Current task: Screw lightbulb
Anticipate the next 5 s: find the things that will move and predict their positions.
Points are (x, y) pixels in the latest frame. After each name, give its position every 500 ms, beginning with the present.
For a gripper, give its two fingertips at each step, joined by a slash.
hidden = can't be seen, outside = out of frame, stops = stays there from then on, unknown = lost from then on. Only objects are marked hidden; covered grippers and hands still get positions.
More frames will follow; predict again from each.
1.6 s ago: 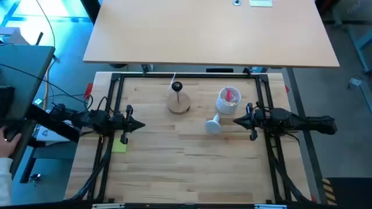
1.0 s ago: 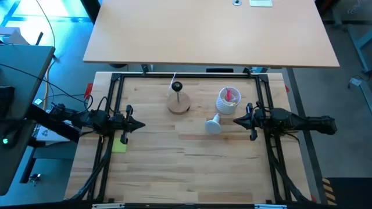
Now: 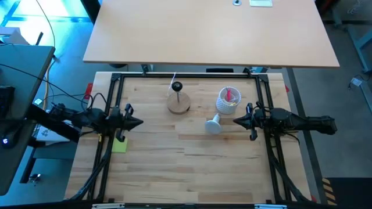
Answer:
lamp with round wooden base and black socket: (178, 99) (178, 99) (178, 99) (178, 99) (178, 99) (178, 106) (177, 113) (177, 119) stops
robot's left gripper: (143, 122)/(143, 122) (151, 124)/(151, 124) (168, 104)/(170, 112) (174, 93)/(178, 101) (182, 92)/(185, 97) (179, 93)/(180, 94) (179, 107)/(179, 108) (178, 114)/(179, 115) (166, 116)/(170, 123) (176, 140)/(178, 145) (197, 145)/(199, 151)

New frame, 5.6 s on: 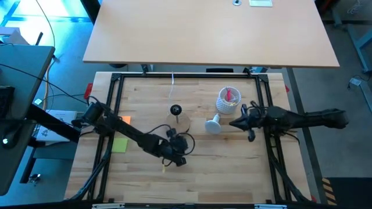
white lightbulb: (213, 125) (213, 125) (213, 126) (210, 136) (205, 143) (201, 143) (193, 139) (199, 135) (202, 135) stops
robot's left gripper: (186, 142)/(187, 147) (174, 135)/(176, 140) (161, 137)/(164, 142) (160, 141)/(162, 146) (160, 141)/(163, 145) (160, 141)/(163, 145) (159, 143)/(162, 147) (177, 138)/(180, 142) (202, 139)/(203, 149) (204, 135)/(205, 146) (204, 133)/(205, 143)
robot's right gripper: (229, 124)/(229, 124) (223, 129)/(223, 128) (220, 122)/(217, 116) (218, 139)/(213, 132) (211, 146)/(207, 138) (206, 146)/(203, 138) (196, 145)/(196, 140) (192, 139)/(190, 134) (205, 152)/(201, 145) (199, 148)/(197, 141) (196, 142)/(194, 135)

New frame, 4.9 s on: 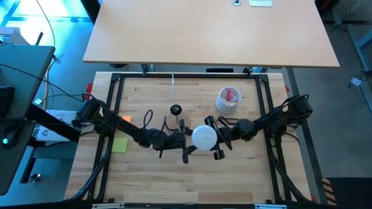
white lightbulb: (204, 138) (202, 134) (200, 134) (201, 134) (203, 134) (203, 133) (201, 134) (194, 137) (177, 134) (165, 126) (167, 126)
robot's left gripper: (204, 133)/(205, 143) (204, 132)/(205, 138) (203, 135)/(204, 139) (199, 137)/(200, 141) (199, 137)/(201, 141) (198, 137)/(199, 141) (198, 138)/(199, 142) (190, 141)/(191, 145) (171, 137)/(173, 140) (162, 133)/(165, 135) (162, 133)/(164, 135)
robot's right gripper: (196, 143)/(195, 137) (195, 140)/(194, 133) (194, 141)/(193, 135) (194, 143)/(193, 136) (199, 142)/(197, 135) (200, 144)/(199, 136) (209, 149)/(210, 142) (202, 157)/(202, 149) (186, 141)/(187, 133) (188, 140)/(187, 133) (186, 132)/(185, 124)

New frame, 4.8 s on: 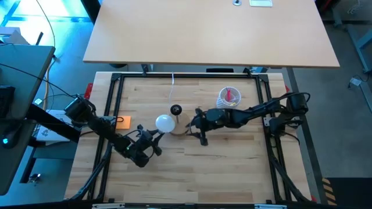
white lightbulb: (166, 124) (169, 129) (173, 134) (174, 134) (176, 115) (179, 97) stops
robot's left gripper: (162, 130)/(164, 133) (170, 137)/(171, 141) (175, 139)/(176, 142) (176, 138)/(177, 141) (176, 130)/(178, 136) (171, 114)/(175, 120) (179, 107)/(183, 115) (181, 110)/(184, 115) (181, 110)/(184, 116) (175, 114)/(180, 123) (166, 113)/(172, 122)
robot's right gripper: (186, 134)/(185, 127) (184, 139)/(183, 129) (176, 142)/(174, 132) (172, 142)/(171, 135) (174, 119)/(173, 113) (175, 106)/(175, 101) (175, 106)/(175, 100) (176, 110)/(176, 104) (176, 109)/(177, 104) (177, 111)/(178, 104) (179, 110)/(180, 103)

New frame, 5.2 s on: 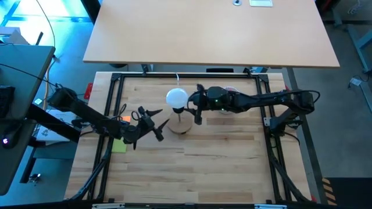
robot's left gripper: (163, 110)/(169, 119) (160, 103)/(165, 111) (163, 102)/(165, 106) (168, 97)/(168, 98) (165, 99)/(165, 100) (165, 100)/(165, 100) (165, 101)/(166, 102) (164, 106)/(165, 107) (167, 109)/(167, 110) (171, 107)/(171, 107) (164, 108)/(164, 108)
robot's right gripper: (182, 108)/(183, 101) (192, 104)/(194, 99) (193, 91)/(193, 90) (188, 101)/(188, 101) (190, 101)/(190, 100) (182, 106)/(182, 98) (172, 106)/(171, 99) (174, 102)/(174, 96) stops

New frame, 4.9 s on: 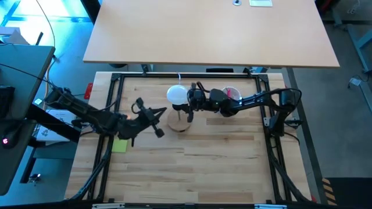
robot's left gripper: (166, 107)/(166, 107) (162, 110)/(162, 110) (168, 111)/(170, 117) (178, 103)/(181, 111) (179, 106)/(180, 108) (180, 104)/(182, 105) (175, 105)/(180, 112) (180, 103)/(182, 112) stops

